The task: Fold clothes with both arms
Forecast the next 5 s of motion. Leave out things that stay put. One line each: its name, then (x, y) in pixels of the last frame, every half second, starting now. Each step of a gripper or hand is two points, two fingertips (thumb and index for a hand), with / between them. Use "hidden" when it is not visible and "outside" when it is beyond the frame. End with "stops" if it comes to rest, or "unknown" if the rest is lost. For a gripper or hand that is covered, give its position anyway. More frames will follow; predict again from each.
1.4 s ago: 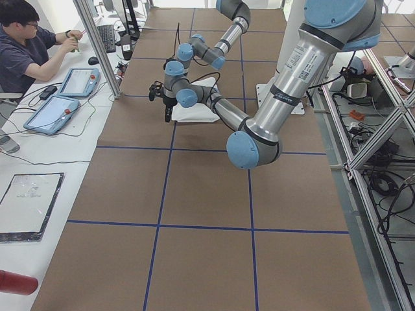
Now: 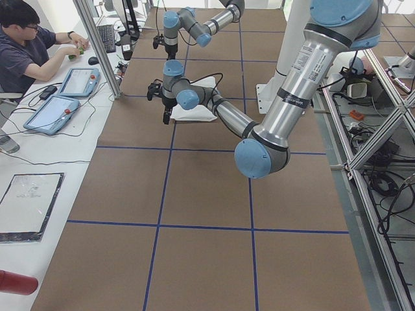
robot's left gripper: (167, 124)/(171, 110) (158, 142)/(167, 129) (158, 178)/(169, 162) (168, 205)/(177, 186) (174, 224)/(181, 202) (185, 240)/(190, 216) (182, 237)/(188, 213) (181, 235)/(187, 211) (182, 236)/(189, 212) (181, 235)/(188, 211) (180, 232)/(187, 208)
robot's right gripper: (171, 71)/(174, 61) (177, 37)/(176, 29) (192, 15)/(188, 9) (208, 9)/(205, 3) (214, 10)/(212, 4) stops

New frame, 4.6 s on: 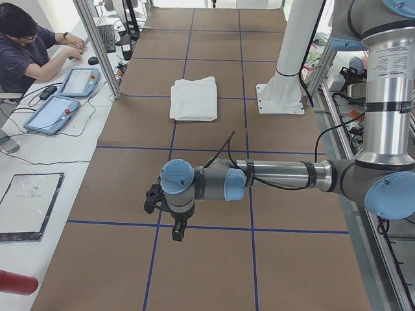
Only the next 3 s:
hand on the left: (78, 51)/(82, 54) (78, 51)/(82, 54) (77, 51)/(81, 54) (73, 48)/(78, 50) (67, 44)/(72, 43) (61, 40)/(66, 37) (54, 38)/(58, 33)

